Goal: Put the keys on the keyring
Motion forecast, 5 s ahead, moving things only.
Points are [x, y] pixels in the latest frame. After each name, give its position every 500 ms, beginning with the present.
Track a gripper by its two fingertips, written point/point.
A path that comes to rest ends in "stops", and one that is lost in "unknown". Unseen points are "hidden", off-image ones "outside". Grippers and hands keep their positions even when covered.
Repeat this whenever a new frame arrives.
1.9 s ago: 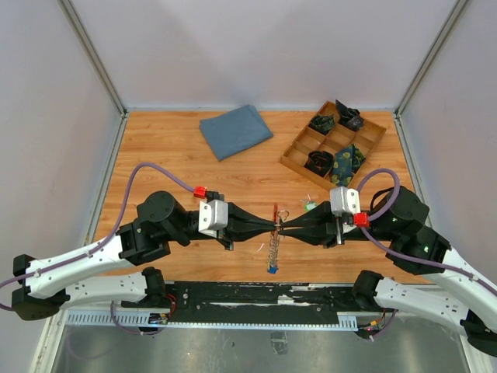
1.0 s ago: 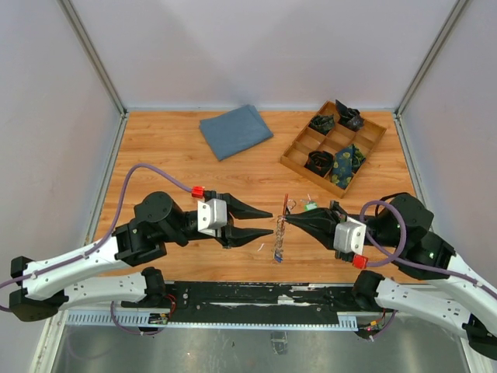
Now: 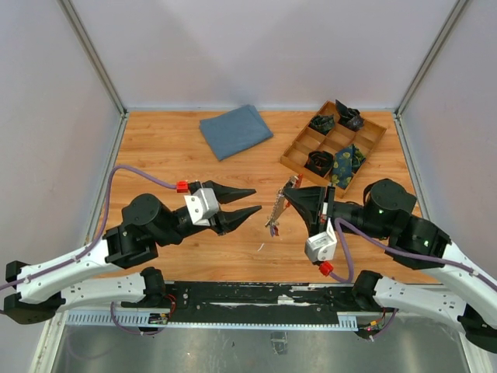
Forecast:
red-handled metal keyring with tagged keys: [283, 202] [277, 197] [270, 202] [269, 194] [270, 199] [272, 205] [272, 201] [271, 202] [273, 207] stops
robot's left gripper: [256, 191]/[262, 205] [262, 188]/[268, 202] [266, 185]/[271, 197] [268, 186]/[271, 194] [273, 186]/[277, 195] [276, 190]/[278, 194] [278, 193]/[278, 193] [272, 197]/[272, 197] [273, 203]/[273, 203] stops
robot's right gripper: [282, 192]/[282, 192] [282, 185]/[282, 185] [280, 190]/[280, 189] [280, 185]/[280, 185] [278, 191]/[278, 191] [277, 192]/[277, 192] [280, 197]/[280, 191] [288, 207]/[289, 198] [280, 210]/[281, 201] [275, 211]/[276, 203] [274, 209]/[274, 204]

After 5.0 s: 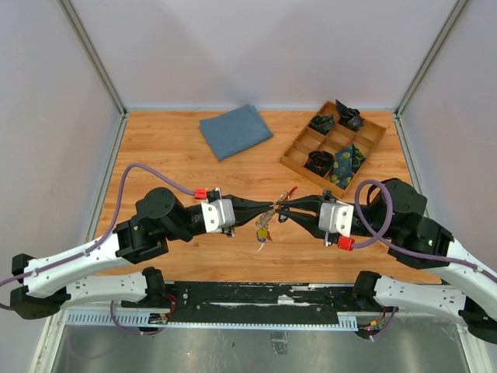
red-handled metal keyring with tagged keys: [273, 211] [272, 212] [271, 214] [270, 214] [271, 214] [275, 216] [280, 217] [279, 216] [276, 217] stops
robot's right gripper: [274, 209]/[274, 204] [272, 212]/[272, 205] [269, 208]/[269, 208] [270, 206]/[270, 205] [273, 205]/[273, 205] [277, 208]/[277, 208] [281, 206]/[281, 205] [280, 205]/[280, 205] [280, 207]/[280, 207] [281, 209]/[281, 204] [285, 212]/[286, 203]

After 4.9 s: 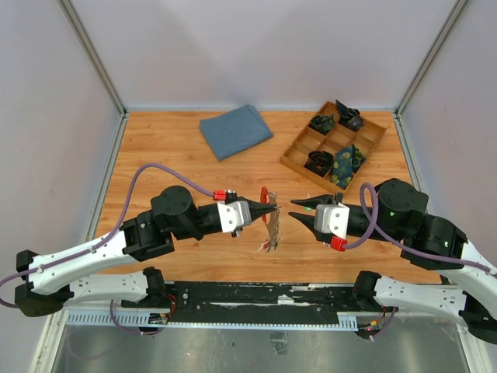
red-handled metal keyring with tagged keys: [270, 214] [276, 221] [275, 219] [274, 217] [271, 211] [268, 205] [265, 199] [258, 206] [252, 213] stops
robot's left gripper: [276, 208]/[276, 208] [277, 212]/[277, 212] [277, 212]/[277, 212] [277, 210]/[277, 212] [277, 209]/[277, 211] [276, 206]/[276, 206] [264, 187]/[264, 187] [256, 189]/[256, 189] [254, 197]/[254, 197] stops
robot's right gripper: [287, 212]/[288, 203] [279, 213]/[280, 207] [277, 212]/[277, 212] [277, 212]/[277, 212] [277, 211]/[277, 211] [279, 212]/[281, 200] [294, 179]/[302, 169] [307, 189]/[316, 183] [308, 208]/[315, 204] [315, 206]/[321, 201] [313, 207]/[317, 203]

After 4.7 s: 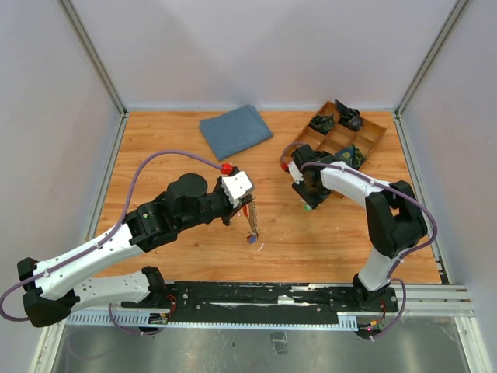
red-handled metal keyring with tagged keys: [251, 213] [252, 214] [254, 214] [254, 214] [252, 210] [251, 202] stops
key with green tag: [308, 205] [308, 205] [309, 204] [311, 197] [305, 195] [298, 200] [280, 199] [262, 198] [256, 199] stops
robot's right gripper: [315, 207]/[320, 203] [313, 208]/[317, 205] [315, 206]/[316, 205] [314, 193]/[314, 193] [306, 191]/[307, 191] [299, 195]/[299, 195] [270, 203]/[270, 203] [261, 194]/[261, 194] [256, 196]/[256, 196] [255, 195]/[255, 195] [257, 191]/[257, 191]

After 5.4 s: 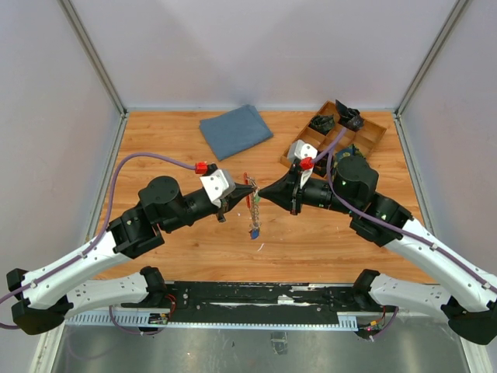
red-handled metal keyring with tagged keys: [252, 201] [252, 201] [253, 201] [252, 200] [252, 199] [252, 199] [252, 199] [252, 199] [251, 198] [248, 195] [242, 194]
key with green tag: [257, 197] [259, 196] [260, 196] [259, 198] [255, 196] [254, 195] [254, 194] [256, 194] [259, 195] [263, 198] [273, 217]
robot's left gripper: [253, 189]/[253, 189] [254, 189]/[254, 189] [254, 188]/[254, 188] [253, 186]/[253, 186] [253, 185]/[253, 185] [253, 185]/[253, 185] [253, 185]/[253, 185] [253, 185]/[253, 185] [253, 185]/[253, 185] [251, 183]/[251, 183] [242, 177]/[242, 177]
robot's right gripper: [259, 192]/[259, 192] [262, 191]/[262, 191] [262, 190]/[262, 190] [261, 193]/[261, 193] [255, 192]/[255, 192] [255, 191]/[255, 191] [256, 189]/[256, 189] [258, 188]/[258, 188] [260, 188]/[260, 188] [262, 189]/[262, 189] [281, 221]/[281, 221]

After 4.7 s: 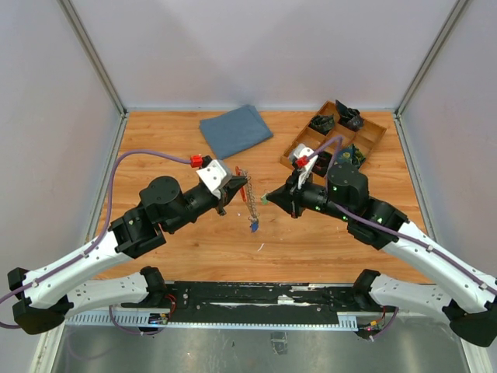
red-handled metal keyring with tagged keys: [247, 194] [240, 194] [237, 194] [237, 194] [237, 194] [237, 194] [237, 194] [236, 194] [236, 194] [239, 193] [240, 191]
key with green tag: [265, 199] [275, 227] [279, 246] [279, 246] [279, 246] [279, 246] [278, 243] [274, 225] [268, 205] [251, 181] [246, 179]
robot's left gripper: [247, 179]/[247, 179] [240, 177]/[240, 177] [235, 176]/[235, 176] [234, 177]/[234, 177] [234, 177]/[234, 177] [234, 177]/[234, 177] [234, 177]/[234, 177] [233, 176]/[233, 176] [233, 176]/[233, 176] [235, 174]/[235, 174] [237, 172]/[237, 172]
robot's right gripper: [267, 196]/[268, 196] [287, 243]/[287, 242] [277, 235]/[279, 234] [273, 231]/[281, 225] [274, 238]/[279, 234] [275, 238]/[277, 236] [276, 237]/[276, 237] [274, 218]/[274, 218] [269, 195]/[269, 195] [251, 173]/[251, 173] [244, 171]/[244, 171]

